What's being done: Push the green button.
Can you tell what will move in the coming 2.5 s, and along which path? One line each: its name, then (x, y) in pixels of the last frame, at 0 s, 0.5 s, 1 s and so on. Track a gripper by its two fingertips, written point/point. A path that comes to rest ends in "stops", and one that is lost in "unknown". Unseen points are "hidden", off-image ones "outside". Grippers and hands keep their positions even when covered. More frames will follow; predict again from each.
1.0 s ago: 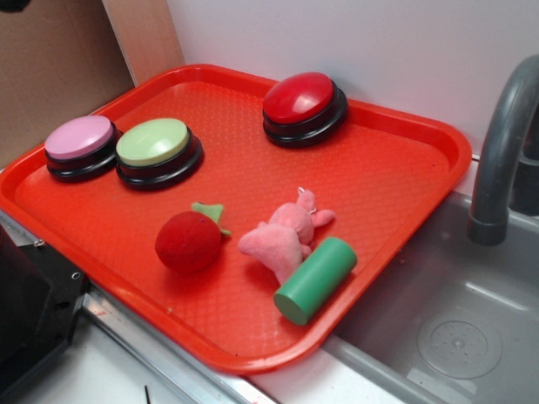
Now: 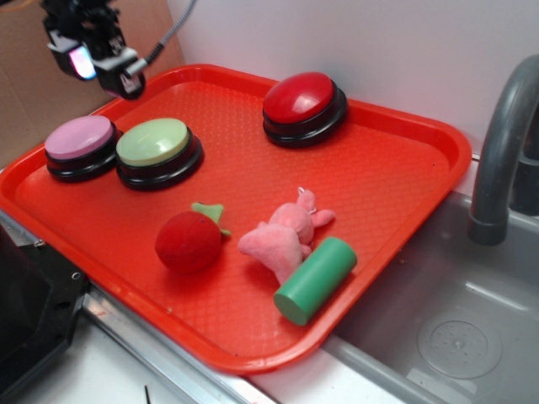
robot's right gripper: (96, 81)/(132, 97) (135, 134)/(166, 157) (144, 132)/(174, 155) (130, 123)/(161, 145) (123, 104)/(156, 125) (111, 89)/(147, 110)

